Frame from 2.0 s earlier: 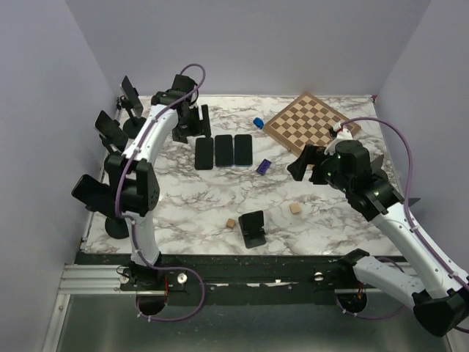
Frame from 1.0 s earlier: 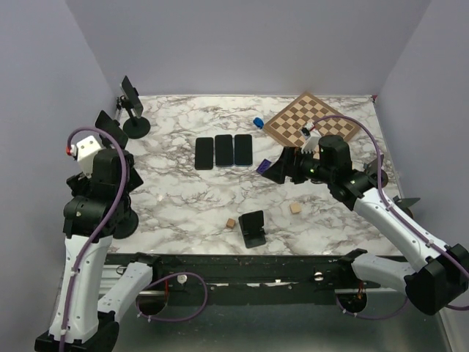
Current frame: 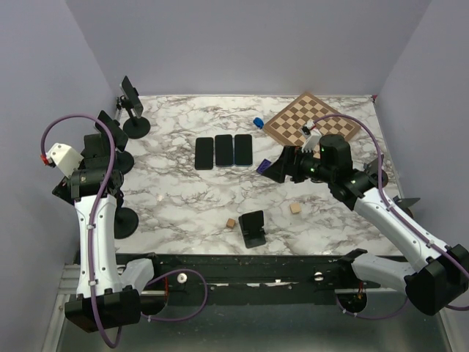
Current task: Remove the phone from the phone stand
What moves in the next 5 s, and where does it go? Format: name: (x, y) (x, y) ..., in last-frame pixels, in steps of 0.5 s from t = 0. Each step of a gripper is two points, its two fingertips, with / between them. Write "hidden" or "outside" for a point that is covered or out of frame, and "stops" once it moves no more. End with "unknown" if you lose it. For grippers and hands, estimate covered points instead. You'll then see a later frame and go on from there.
black round-base phone stand: (114, 215) (114, 214) (114, 213) (121, 208) (180, 199) (202, 198) stops
black smartphone: (94, 195) (94, 193) (95, 191) (105, 188) (164, 184) (191, 181) (200, 178) stops
robot's left gripper: (80, 203)/(97, 179) (78, 201)/(93, 176) (80, 201)/(94, 178) (87, 196)/(103, 177) (150, 171)/(171, 165) (179, 167)/(200, 164) (180, 162)/(205, 160) (132, 170)/(159, 165) (121, 194)/(147, 191) (127, 201)/(152, 199) (144, 199)/(168, 199)
robot's right gripper: (264, 172)/(280, 170) (263, 165)/(279, 163) (261, 165)/(277, 164) (257, 168)/(274, 167) (228, 194)/(246, 187) (238, 178)/(260, 176) (229, 182)/(252, 180) (198, 200)/(219, 182) (184, 177)/(198, 153) (183, 179)/(194, 156) (182, 180)/(191, 161)

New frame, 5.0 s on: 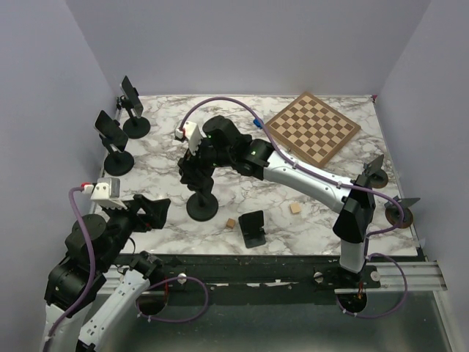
black round-base phone stand: (202, 197) (200, 197) (199, 196) (199, 196) (199, 197) (199, 199) (203, 200) (206, 202) stops
black smartphone: (197, 177) (197, 175) (199, 175) (199, 175) (199, 175) (198, 180) (202, 186) (206, 191) (209, 190) (211, 177) (213, 170)
robot's left gripper: (144, 199)/(168, 199) (179, 197)/(192, 198) (187, 185)/(199, 184) (190, 180)/(199, 180) (193, 180)/(197, 180) (193, 187)/(197, 188) (197, 188)/(201, 190) (203, 198)/(203, 198) (194, 196)/(203, 201) (194, 178)/(206, 183) (206, 173)/(214, 175)
robot's right gripper: (182, 180)/(191, 161) (181, 175)/(194, 160) (183, 172)/(197, 158) (183, 171)/(197, 158) (183, 172)/(196, 159) (188, 177)/(198, 163) (191, 180)/(195, 167) (195, 187)/(198, 176) (194, 169)/(203, 161) (201, 152)/(216, 150) (202, 147)/(216, 147)

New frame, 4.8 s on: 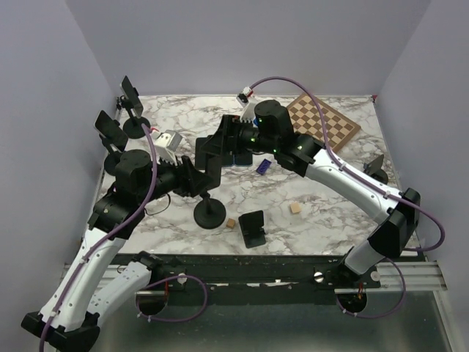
black smartphone: (213, 171) (213, 168) (213, 165) (193, 143) (181, 139) (184, 145) (188, 149) (188, 152) (186, 154) stops
robot's left gripper: (203, 174)/(213, 178) (211, 169)/(214, 170) (214, 164)/(214, 164) (192, 147)/(192, 147) (176, 139)/(176, 139) (183, 146)/(183, 146) (187, 150)/(187, 150) (184, 150)/(192, 148) (172, 145)/(190, 140) (152, 133)/(173, 127) (91, 139)/(117, 124)
robot's right gripper: (202, 149)/(217, 148) (203, 151)/(217, 151) (207, 147)/(223, 147) (245, 128)/(266, 128) (253, 141)/(275, 141) (252, 143)/(274, 143) (249, 146)/(271, 145) (247, 145)/(269, 145) (239, 149)/(261, 148) (231, 150)/(253, 153) (221, 167)/(239, 162)

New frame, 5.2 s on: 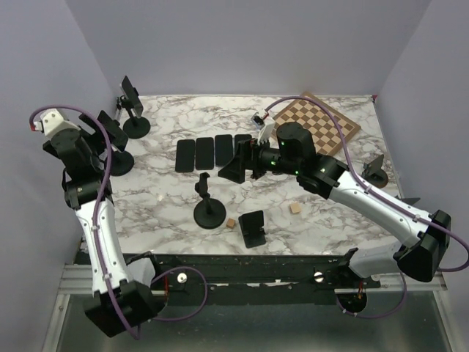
black round-base phone stand: (116, 153) (116, 153) (116, 153) (124, 163) (145, 176) (169, 184) (176, 186) stops
black smartphone: (111, 130) (111, 130) (112, 130) (121, 141) (150, 157) (171, 168) (177, 171) stops
robot's left gripper: (79, 141)/(101, 125) (91, 137)/(105, 127) (95, 132)/(104, 126) (109, 134)/(109, 134) (144, 157)/(144, 157) (164, 164)/(164, 164) (168, 168)/(173, 168) (132, 170)/(151, 166) (115, 177)/(136, 167) (117, 176)/(138, 167) (121, 176)/(141, 168)
robot's right gripper: (219, 173)/(236, 165) (217, 180)/(232, 169) (216, 181)/(230, 169) (217, 182)/(231, 170) (218, 185)/(232, 173) (189, 172)/(207, 157) (169, 178)/(190, 161) (163, 178)/(183, 159) (159, 174)/(178, 155) (163, 172)/(181, 153) (162, 177)/(177, 157)

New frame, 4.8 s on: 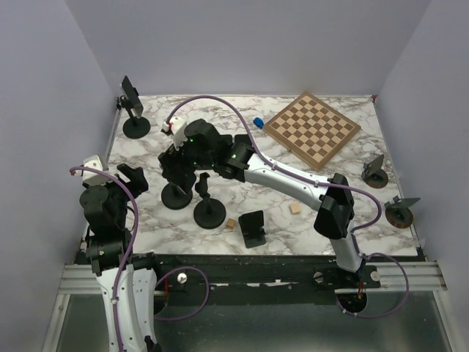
black round-base phone stand: (177, 186) (177, 185) (176, 186) (171, 193) (169, 196) (168, 197) (168, 197) (168, 197) (171, 197) (179, 190) (176, 189)
black smartphone: (178, 172) (181, 171) (184, 170) (186, 171) (185, 172) (182, 173) (181, 174) (182, 174) (185, 174) (179, 165) (199, 127)
robot's left gripper: (120, 176)/(140, 167) (121, 175)/(142, 167) (140, 170)/(153, 168) (165, 168)/(177, 169) (175, 171)/(180, 171) (171, 171)/(179, 172) (171, 171)/(176, 171) (173, 172)/(177, 173) (177, 172)/(181, 173) (177, 175)/(181, 176) (171, 177)/(175, 177)
robot's right gripper: (162, 176)/(178, 156) (164, 173)/(175, 158) (171, 158)/(185, 148) (170, 162)/(184, 155) (167, 164)/(181, 158) (164, 164)/(179, 157) (162, 166)/(177, 159) (166, 169)/(177, 158) (173, 169)/(176, 160) (166, 159)/(172, 154) (184, 112)/(195, 112)

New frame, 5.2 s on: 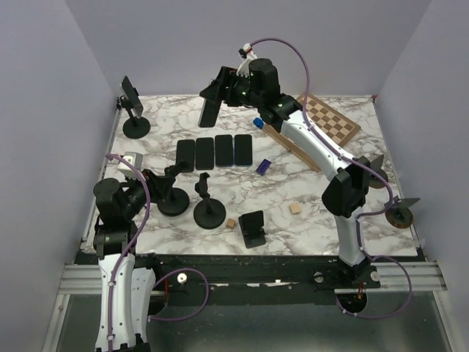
black smartphone: (210, 109) (229, 119) (241, 111) (240, 110) (242, 119) stops
black round-base phone stand: (134, 118) (134, 118) (134, 118) (134, 118) (134, 118) (134, 118) (134, 118) (134, 118) (134, 118) (134, 120) (135, 128)
black smartphone: (132, 95) (132, 95) (132, 95) (132, 95) (132, 95) (132, 95) (132, 95) (132, 95) (132, 95) (132, 97) (133, 107)
robot's left gripper: (169, 176)/(174, 177) (161, 173)/(173, 174) (156, 172)/(172, 172) (155, 172)/(171, 172) (154, 171)/(169, 170) (153, 171)/(169, 170) (150, 169)/(166, 168) (138, 153)/(155, 148) (120, 109)/(134, 101) (117, 91)/(125, 86) (121, 83)/(121, 83)
robot's right gripper: (201, 94)/(217, 95) (221, 110)/(238, 109) (233, 104)/(249, 104) (233, 101)/(248, 103) (232, 109)/(248, 111) (232, 112)/(249, 115) (230, 112)/(249, 114) (235, 94)/(256, 94) (249, 134)/(267, 132) (252, 144)/(268, 141) (252, 147)/(269, 145)

